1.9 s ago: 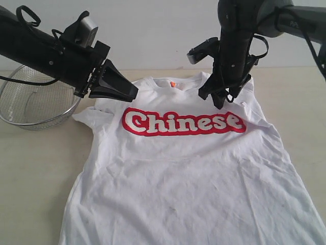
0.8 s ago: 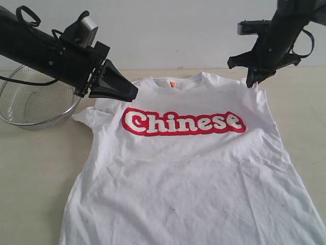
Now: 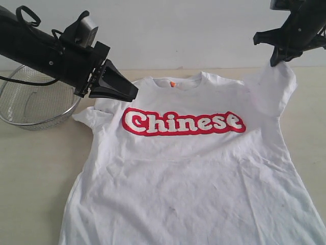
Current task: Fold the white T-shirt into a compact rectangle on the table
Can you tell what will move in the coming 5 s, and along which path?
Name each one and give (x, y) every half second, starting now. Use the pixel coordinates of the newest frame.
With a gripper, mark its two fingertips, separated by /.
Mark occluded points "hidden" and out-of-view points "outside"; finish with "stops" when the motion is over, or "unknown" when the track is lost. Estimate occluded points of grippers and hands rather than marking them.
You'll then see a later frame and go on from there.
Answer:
robot's right gripper: (273, 65)/(273, 65) (290, 69)/(290, 69) (273, 66)/(273, 66) (224, 86)/(225, 86) (195, 99)/(215, 101) (248, 99)/(248, 99) (248, 130)/(248, 130) (244, 114)/(244, 114) (256, 126)/(256, 126) (255, 107)/(255, 107) (254, 117)/(254, 117)

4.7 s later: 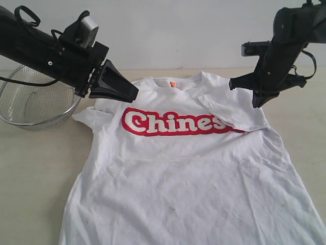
robot's right gripper: (255, 106)/(255, 106) (252, 100)/(252, 100) (249, 104)/(249, 104) (259, 81)/(259, 81) (255, 91)/(255, 91) (253, 81)/(253, 81) (250, 84)/(250, 84) (253, 67)/(254, 67) (254, 51)/(255, 51) (272, 96)/(272, 96) (267, 81)/(267, 81)

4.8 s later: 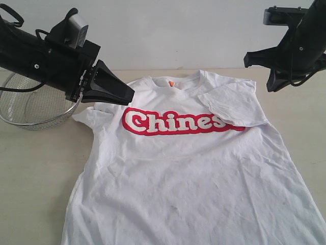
robot's left gripper: (133, 101)/(136, 98) (133, 101)/(136, 98) (133, 101)/(136, 98) (133, 101)/(136, 98) (133, 109)/(137, 106) (91, 109)/(95, 104) (83, 145)/(87, 140) (65, 137)/(84, 116) (77, 134)/(93, 113) (84, 132)/(99, 111) (90, 122)/(97, 112)
robot's right gripper: (269, 88)/(269, 88) (265, 73)/(265, 73) (264, 69)/(264, 69) (264, 69)/(264, 69) (264, 69)/(264, 69) (264, 69)/(264, 69) (264, 68)/(264, 68) (264, 68)/(264, 68) (263, 62)/(263, 62) (262, 59)/(262, 59) (261, 58)/(262, 58)

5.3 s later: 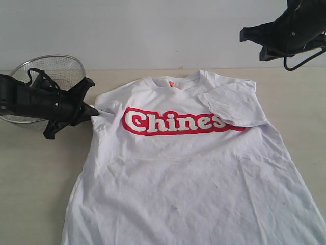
robot's left gripper: (95, 116)/(96, 114) (95, 104)/(96, 102) (97, 93)/(98, 92) (117, 104)/(119, 104) (136, 125)/(137, 126) (119, 112)/(121, 112) (72, 85)/(89, 85) (48, 104)/(64, 102) (67, 150)/(79, 139) (84, 139)/(89, 128) (73, 131)/(75, 127)
robot's right gripper: (261, 57)/(262, 58) (261, 57)/(261, 57) (261, 58)/(261, 58) (261, 60)/(261, 60) (259, 62)/(259, 62) (248, 65)/(248, 65) (198, 68)/(198, 68) (170, 70)/(170, 70) (158, 69)/(170, 71) (158, 70)/(170, 71) (159, 81)/(171, 81)

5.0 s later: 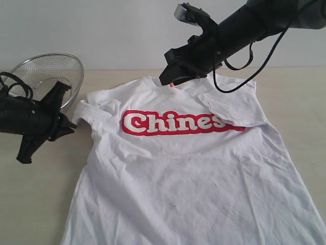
robot's left gripper: (71, 129)/(73, 125) (65, 133)/(67, 131) (37, 110)/(38, 108) (15, 98)/(17, 96) (57, 119)/(58, 117) (62, 125)/(62, 123) (100, 163)/(102, 163) (65, 178)/(67, 177) (68, 132)/(69, 130) (64, 124)/(64, 122) (82, 121)/(82, 117)

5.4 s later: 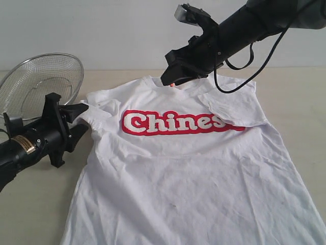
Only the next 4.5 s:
robot's left gripper: (86, 127)/(86, 106) (77, 114)/(78, 97) (77, 124)/(79, 107) (77, 121)/(80, 105) (78, 124)/(82, 107) (79, 121)/(83, 105) (82, 120)/(87, 104) (86, 107)/(86, 105) (90, 104)/(91, 103) (94, 98)/(96, 98)

